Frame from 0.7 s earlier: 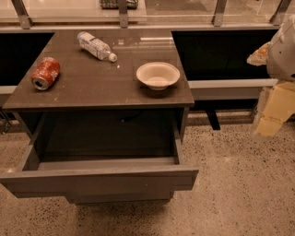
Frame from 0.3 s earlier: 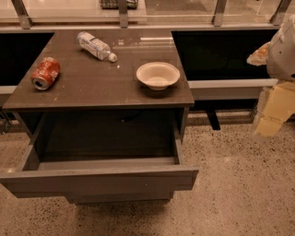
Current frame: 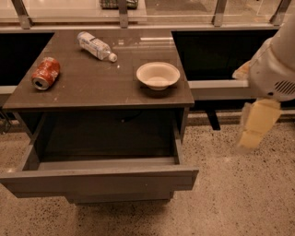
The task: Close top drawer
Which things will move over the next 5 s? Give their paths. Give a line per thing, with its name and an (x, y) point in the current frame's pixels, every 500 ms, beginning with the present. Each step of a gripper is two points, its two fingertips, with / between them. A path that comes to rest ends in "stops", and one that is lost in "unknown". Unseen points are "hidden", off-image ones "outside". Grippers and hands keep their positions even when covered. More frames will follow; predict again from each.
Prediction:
gray top drawer: (102, 154) (102, 154) (102, 154) (102, 154) (102, 154) (102, 154) (102, 154) (102, 154) (103, 149) (104, 142) (105, 134)
robot gripper with yellow fingers: (242, 152)/(233, 76) (218, 173)/(210, 96) (196, 182)/(193, 119) (176, 183)/(176, 146) (164, 183)/(163, 175) (159, 190)/(159, 181) (157, 199)/(156, 191) (155, 202)/(153, 194) (154, 189)/(153, 183) (154, 180)/(153, 174) (153, 173)/(153, 167)

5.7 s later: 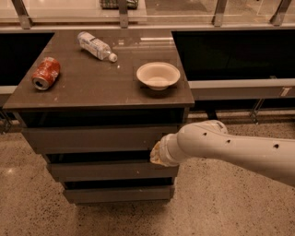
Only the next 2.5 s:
robot gripper with yellow fingers: (151, 161)/(151, 155) (150, 156)/(149, 150) (148, 151)/(148, 146) (148, 148)/(147, 143) (149, 150)/(149, 145) (151, 152)/(151, 147)

